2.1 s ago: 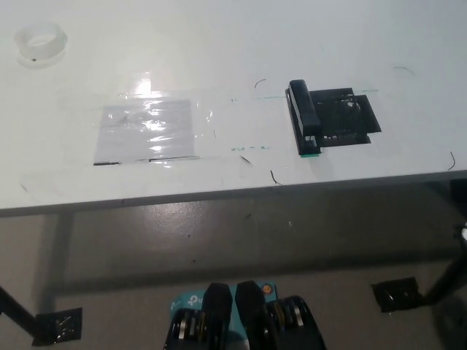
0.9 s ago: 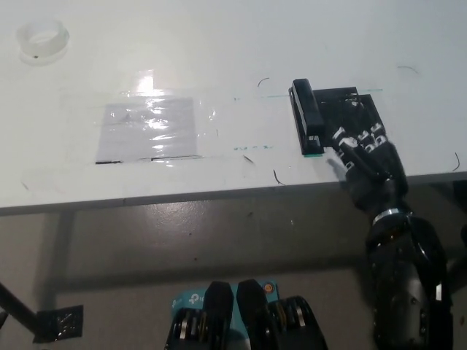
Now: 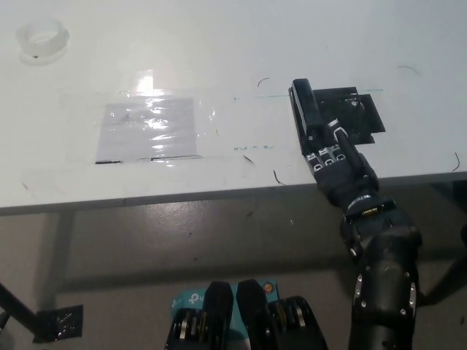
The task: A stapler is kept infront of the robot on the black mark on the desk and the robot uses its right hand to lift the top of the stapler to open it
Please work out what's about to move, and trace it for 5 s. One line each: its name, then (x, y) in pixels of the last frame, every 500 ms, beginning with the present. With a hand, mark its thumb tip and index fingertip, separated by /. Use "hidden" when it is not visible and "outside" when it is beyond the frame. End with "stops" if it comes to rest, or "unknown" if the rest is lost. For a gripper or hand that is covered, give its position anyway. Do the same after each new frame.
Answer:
black stapler: (306, 117) (306, 117) (306, 117) (306, 117) (305, 117) (303, 116) (301, 104) (300, 92) (299, 89) (301, 94) (307, 110)
right robot hand: (328, 116)/(336, 128) (326, 114)/(334, 126) (328, 126)/(337, 136) (327, 131)/(336, 140) (324, 121)/(332, 131) (321, 108)/(330, 122) (310, 59)/(320, 75) (298, 18)/(312, 36) (299, 26)/(316, 39) (306, 41)/(326, 55) (323, 97)/(345, 106)

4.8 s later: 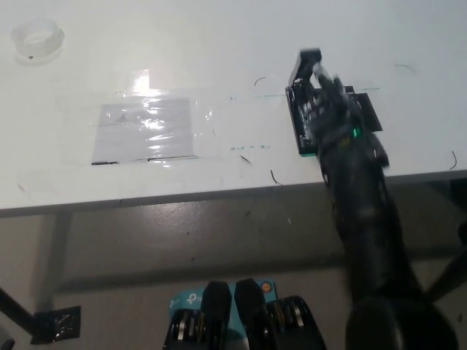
black stapler: (304, 104) (309, 117) stops
right robot hand: (316, 67)/(335, 78) (332, 132)/(356, 138) (349, 136)/(371, 136) (407, 196)/(425, 190) (437, 248)/(455, 241) (446, 251)/(464, 245) (452, 232)/(466, 227) (450, 227)/(464, 222) stops

